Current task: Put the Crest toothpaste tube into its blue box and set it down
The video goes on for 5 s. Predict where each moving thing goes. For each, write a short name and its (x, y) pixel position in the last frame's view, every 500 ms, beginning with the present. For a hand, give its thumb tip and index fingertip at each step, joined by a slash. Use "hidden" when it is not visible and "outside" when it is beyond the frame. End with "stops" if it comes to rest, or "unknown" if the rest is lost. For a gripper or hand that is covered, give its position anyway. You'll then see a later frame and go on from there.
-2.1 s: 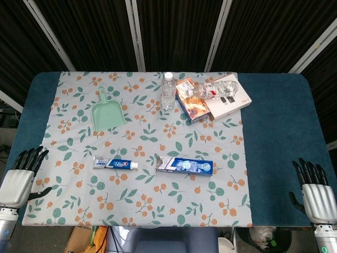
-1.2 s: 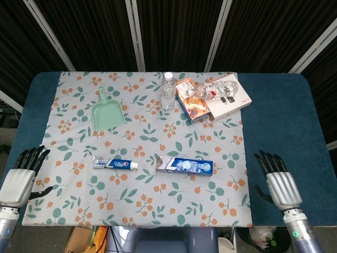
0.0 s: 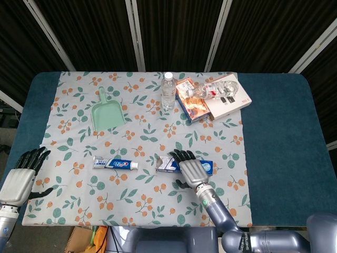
Crest toothpaste tube: (115, 164) (115, 164) (115, 164) (115, 164) (115, 164) (116, 163) (119, 157) (126, 136) (141, 134) (149, 136) (150, 135)
blue toothpaste box: (185, 166) (185, 167) (186, 171) (190, 167) (198, 162) (203, 160) (204, 161) (200, 161) stops
left robot hand: (53, 189)/(50, 151) (54, 189)/(51, 152) (55, 187)/(54, 150) (68, 179)/(70, 148) (89, 170)/(95, 149) (101, 168)/(109, 151) (104, 161)/(111, 148) (109, 138)/(117, 125) (123, 133)/(133, 121) (130, 133)/(140, 122) (133, 133)/(143, 122)
right robot hand: (177, 181)/(170, 153) (180, 176)/(175, 155) (180, 178)/(178, 160) (185, 174)/(182, 156) (192, 169)/(190, 151) (198, 167)/(197, 149) (198, 167)/(197, 149) (195, 168)/(194, 149) stops

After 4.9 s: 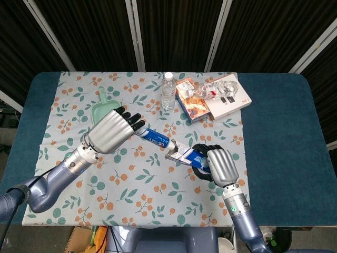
Crest toothpaste tube: (151, 136) (147, 133) (150, 136) (155, 139) (163, 142) (187, 146) hidden hidden hidden hidden hidden
blue toothpaste box: (199, 160) (200, 161) (200, 161) (201, 159) (201, 158) (205, 150) (215, 148) (223, 146) (241, 136) (264, 130) (249, 149)
left robot hand: (134, 133)/(144, 123) (128, 132)/(139, 121) (130, 135)/(139, 124) (134, 137)/(142, 127) (143, 141)/(151, 130) (166, 142)/(176, 132) (182, 136)/(201, 124) (166, 128)/(188, 102) (102, 151)/(107, 122) (64, 177)/(62, 146) (65, 181)/(64, 149)
right robot hand: (193, 168)/(194, 148) (194, 168)/(194, 148) (194, 168)/(194, 148) (195, 166)/(196, 146) (195, 165)/(197, 145) (202, 158)/(205, 139) (213, 153)/(217, 133) (222, 150)/(229, 132) (242, 142)/(252, 124) (262, 141)/(280, 122) (246, 152)/(260, 135)

